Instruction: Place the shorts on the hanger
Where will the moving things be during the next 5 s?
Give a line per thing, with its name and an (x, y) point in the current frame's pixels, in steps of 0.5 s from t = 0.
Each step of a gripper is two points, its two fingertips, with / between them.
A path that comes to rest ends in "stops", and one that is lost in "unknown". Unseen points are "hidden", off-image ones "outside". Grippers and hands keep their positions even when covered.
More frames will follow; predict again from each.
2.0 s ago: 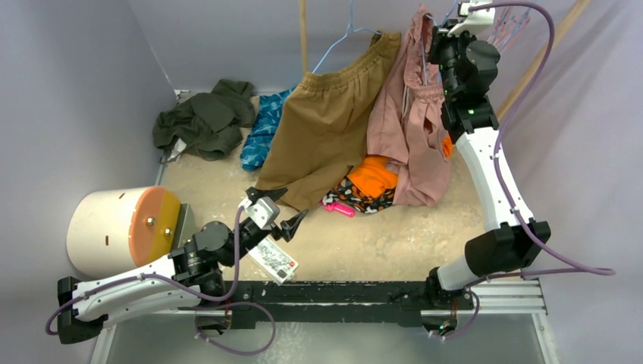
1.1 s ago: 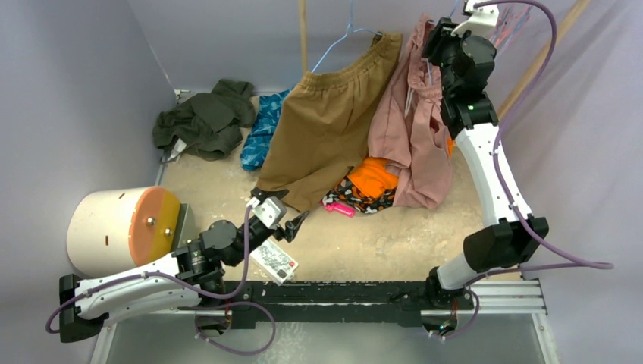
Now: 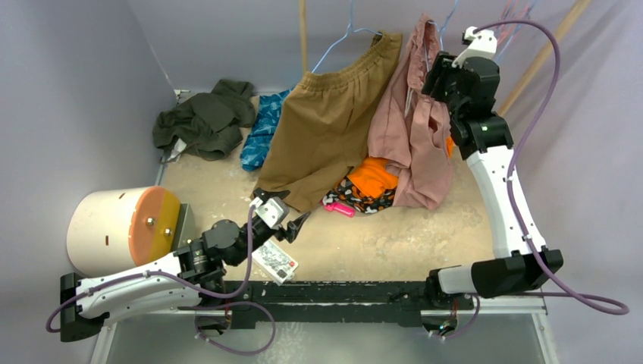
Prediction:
pink shorts: (413, 126) (413, 126) (413, 126) (414, 126) (416, 126) (423, 128) (429, 132) (428, 133) (424, 131) stops
light blue wire hanger: (435, 48) (435, 48) (435, 48) (437, 48) (439, 48) (444, 50) (449, 53) (448, 53) stops
bunch of pink and blue wire hangers: (493, 47) (494, 48) (492, 50) (492, 51) (495, 51) (497, 52) (496, 55) (497, 58) stops
robot's left gripper: (291, 191)/(309, 210) (290, 191)/(309, 210) (291, 191)/(310, 209) (291, 192)/(310, 209) (291, 192)/(310, 209) (290, 192)/(309, 209) (289, 191)/(309, 208) (316, 177)/(342, 192) (377, 170)/(400, 181) (388, 148)/(413, 153) (392, 140)/(409, 144)
robot's right gripper: (430, 73)/(452, 77) (433, 87)/(461, 91) (417, 113)/(438, 109) (425, 132)/(451, 137) (434, 136)/(448, 140) (469, 137)/(469, 137) (496, 132)/(496, 132) (468, 128)/(491, 136) (456, 141)/(482, 148) (451, 154)/(476, 159) (450, 160)/(474, 165)

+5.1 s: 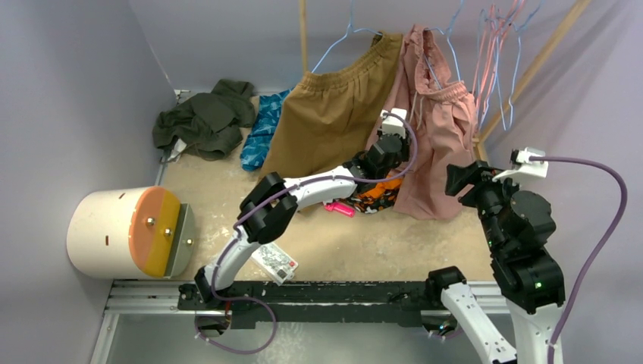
pink shorts: (423, 131) (424, 131) (426, 131) (426, 131) (426, 131) (426, 131) (425, 131) (424, 131) (423, 131) (428, 133) (446, 138)
light blue wire hanger: (443, 51) (443, 51) (443, 51) (443, 51) (443, 51) (443, 51) (443, 51) (443, 51) (443, 51) (456, 52) (480, 54)
bunch of pink and blue wire hangers: (497, 61) (497, 61) (496, 61) (496, 61) (496, 61) (496, 61) (496, 61) (496, 61) (496, 61) (499, 61) (512, 58)
robot's left gripper: (402, 138)/(410, 140) (411, 129)/(427, 134) (381, 129)/(406, 132) (387, 133)/(410, 137) (392, 135)/(393, 135) (407, 130)/(408, 131) (397, 119)/(415, 123) (369, 137)/(389, 144) (309, 164)/(329, 174) (293, 181)/(313, 189) (290, 178)/(311, 186)
robot's right gripper: (451, 163)/(475, 169) (453, 167)/(477, 172) (452, 167)/(476, 171) (452, 167)/(475, 172) (451, 167)/(475, 172) (451, 168)/(475, 172) (453, 164)/(479, 170) (473, 98)/(503, 107) (445, 69)/(474, 74) (457, 72)/(467, 74) (493, 74)/(493, 74)

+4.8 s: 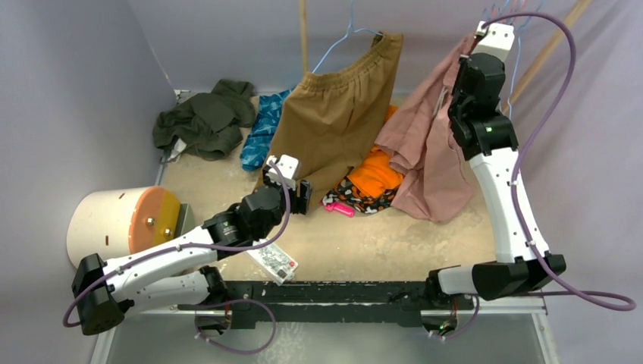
pink shorts: (439, 138) (460, 138) (472, 122) (479, 117) (482, 119) (480, 120) (473, 123) (470, 125) (470, 125) (471, 125) (476, 123)
light blue wire hanger: (480, 54) hidden (533, 48) (537, 48) (543, 48) (540, 48) (522, 52) (507, 56) (507, 56) (511, 56) (516, 55)
bunch of pink and blue wire hangers: (503, 60) (528, 53) (542, 49) (553, 44) (561, 39) (553, 42) (535, 59) stops
robot's right gripper: (479, 74)/(479, 74) (514, 72)/(514, 72) (550, 54)/(550, 54) (526, 82)/(526, 82) (548, 79)/(548, 79) (537, 78)/(537, 78) (517, 71)/(517, 71) (502, 68)/(502, 68) (487, 72)/(521, 80) (454, 67)/(490, 69) (445, 125)/(474, 136)

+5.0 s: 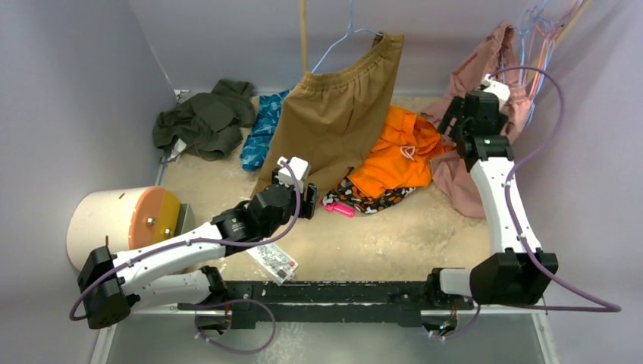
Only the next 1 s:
robot's right gripper: (449, 125)/(478, 137) (469, 118)/(496, 135) (387, 137)/(417, 138)

